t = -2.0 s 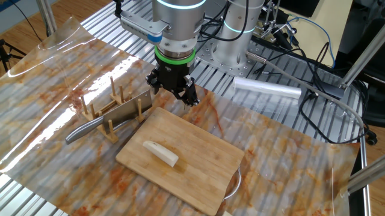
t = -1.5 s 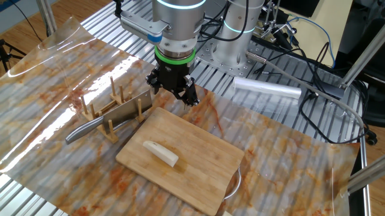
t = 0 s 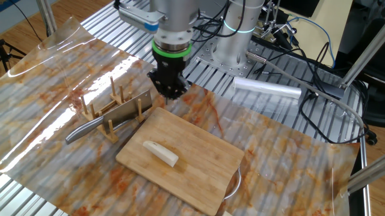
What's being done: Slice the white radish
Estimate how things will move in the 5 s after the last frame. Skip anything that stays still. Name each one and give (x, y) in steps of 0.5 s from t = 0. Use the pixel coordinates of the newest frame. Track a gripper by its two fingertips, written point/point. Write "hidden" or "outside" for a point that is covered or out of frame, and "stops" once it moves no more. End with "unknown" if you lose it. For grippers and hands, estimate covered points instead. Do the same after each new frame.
gripper: (167, 103)/(167, 103) (155, 105)/(155, 105) (144, 106)/(144, 106) (134, 108)/(134, 108) (132, 109)/(128, 106) (133, 109)/(128, 106) (132, 109)/(128, 106) (133, 109)/(128, 106) (129, 108)/(125, 105) (128, 109)/(119, 103) (123, 111)/(113, 105)

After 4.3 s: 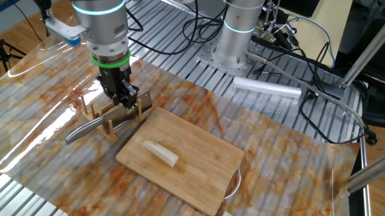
gripper: (127, 111)/(118, 105) (126, 110)/(116, 103) (122, 113)/(113, 107) (123, 116)/(113, 110) (123, 116)/(113, 110) (122, 117)/(113, 111) (122, 117)/(113, 111) (122, 116)/(114, 110) (121, 117)/(113, 111) (123, 117)/(112, 109) (122, 119)/(110, 110)

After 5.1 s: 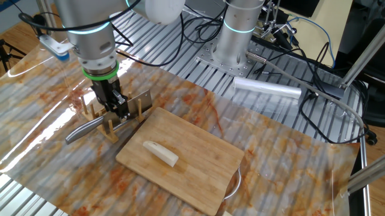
steel cleaver: (114, 116) (114, 116) (114, 116) (114, 116) (114, 116) (114, 116) (114, 116) (114, 117) (114, 112) (113, 100) (119, 96)
gripper: (122, 120)/(110, 110) (121, 121)/(113, 115) (121, 123)/(113, 117) (122, 124)/(114, 118) (122, 124)/(114, 118) (122, 124)/(115, 119) (120, 123)/(119, 122) (121, 123)/(120, 123) (120, 119)/(120, 119) (119, 106)/(118, 105) (125, 100)/(125, 100)

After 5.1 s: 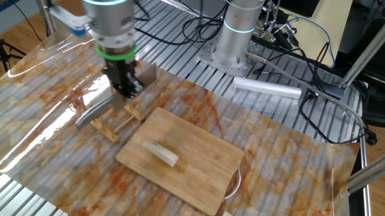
steel cleaver: (121, 95) (139, 102) (156, 113) (170, 124) (174, 129) (174, 130) (174, 131) (175, 131) (177, 134) (180, 138) (184, 147)
gripper: (129, 100)/(129, 100) (144, 107)/(144, 107) (162, 119)/(162, 119) (177, 130)/(177, 130) (179, 135)/(179, 135) (180, 135)/(179, 135) (179, 135)/(179, 135) (180, 134)/(180, 134) (179, 135)/(179, 134) (184, 139)/(184, 139) (192, 152)/(192, 152)

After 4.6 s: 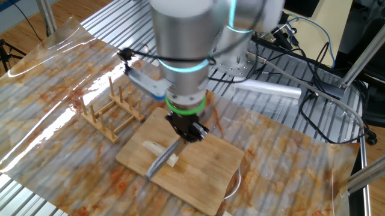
steel cleaver: (181, 139) (185, 149) (189, 159) (190, 162) (189, 162) (188, 162) (186, 157) (181, 147) (175, 144) (171, 145) (171, 147)
gripper: (188, 142)/(187, 142) (192, 154)/(192, 154) (192, 164)/(192, 164) (191, 166)/(191, 166) (191, 166)/(191, 166) (191, 166)/(191, 166) (191, 159)/(191, 158) (188, 149)/(188, 148) (178, 146)/(177, 146) (175, 147)/(175, 147) (175, 149)/(175, 148)

